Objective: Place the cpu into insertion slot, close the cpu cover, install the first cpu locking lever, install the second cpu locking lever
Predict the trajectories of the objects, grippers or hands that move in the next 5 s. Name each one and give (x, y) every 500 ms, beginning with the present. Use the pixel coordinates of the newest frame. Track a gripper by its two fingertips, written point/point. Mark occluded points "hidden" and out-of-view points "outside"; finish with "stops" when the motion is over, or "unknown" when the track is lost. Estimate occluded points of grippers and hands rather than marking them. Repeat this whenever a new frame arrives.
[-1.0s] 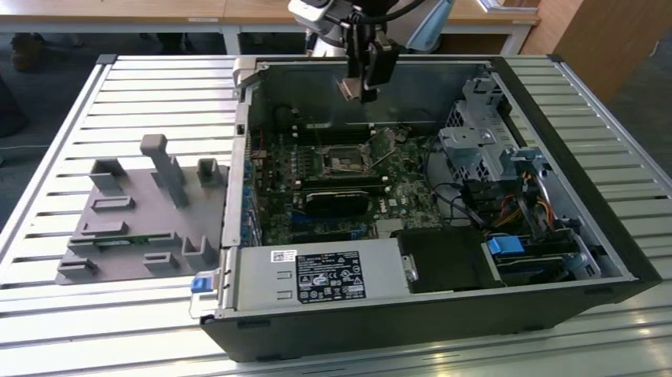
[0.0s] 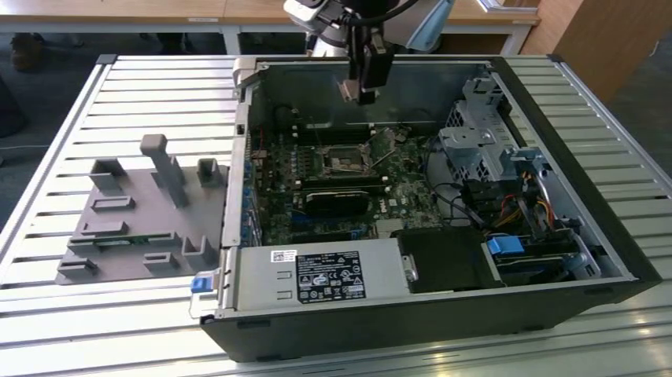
silver CPU chip: (356, 91) (356, 94) (356, 97) (356, 100) (356, 105) (355, 109) (354, 113) (353, 117) (352, 121) (352, 125) (352, 127)
gripper: (364, 114)/(355, 93) (363, 116)/(356, 96) (362, 120)/(357, 99) (362, 123)/(357, 102) (362, 127)/(355, 106) (361, 131)/(355, 111) (361, 135)/(354, 115) (360, 138)/(354, 118) (359, 142)/(353, 122) (358, 144)/(352, 125) (357, 147)/(351, 128)

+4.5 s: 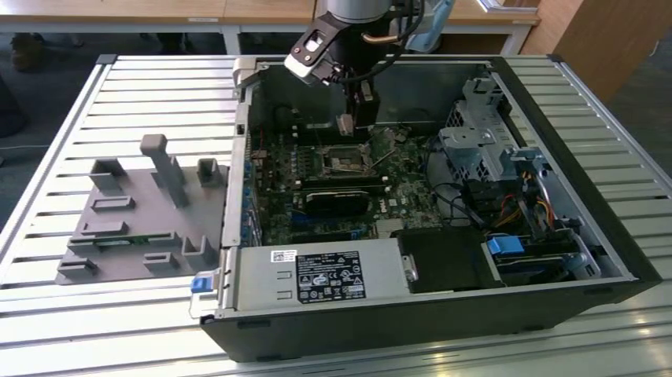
silver CPU chip: (352, 125) (352, 127) (352, 130) (351, 132) (351, 134) (351, 136) (351, 136) (350, 137) (350, 140) stops
gripper: (358, 144)/(352, 125) (357, 147)/(351, 128) (357, 150)/(351, 131) (356, 154)/(351, 134) (355, 156)/(350, 137) (355, 157)/(350, 138) (355, 157)/(350, 138) (355, 158)/(350, 139) (354, 160)/(349, 141) stops

